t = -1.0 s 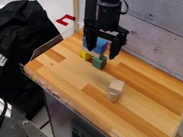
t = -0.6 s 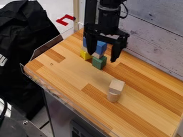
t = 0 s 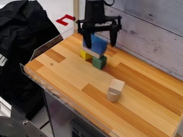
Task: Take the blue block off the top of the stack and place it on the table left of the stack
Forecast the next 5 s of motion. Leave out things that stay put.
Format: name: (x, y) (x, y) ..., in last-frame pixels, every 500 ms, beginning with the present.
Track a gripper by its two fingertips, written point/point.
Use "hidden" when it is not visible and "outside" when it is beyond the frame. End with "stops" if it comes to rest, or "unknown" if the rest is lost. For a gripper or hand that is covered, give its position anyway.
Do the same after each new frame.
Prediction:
blue rectangular block: (95, 44) (95, 44) (95, 44) (95, 44) (96, 43) (98, 42) (90, 40) (69, 52) (71, 63) (76, 66) (75, 66)
black robot gripper: (89, 48)/(113, 46) (88, 47)/(109, 41) (89, 45)/(107, 39) (88, 48)/(103, 41) (89, 49)/(102, 43) (90, 48)/(103, 42) (83, 47)/(96, 40) (61, 58)/(75, 51) (64, 69)/(77, 62) (69, 72)/(81, 65) (68, 73)/(83, 64)

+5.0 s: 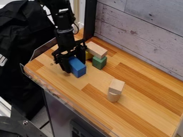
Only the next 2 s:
black robot gripper: (68, 73)/(83, 64) (69, 58)/(87, 48) (75, 51)/(93, 47) (83, 46)/(101, 49) (90, 40)/(109, 51)

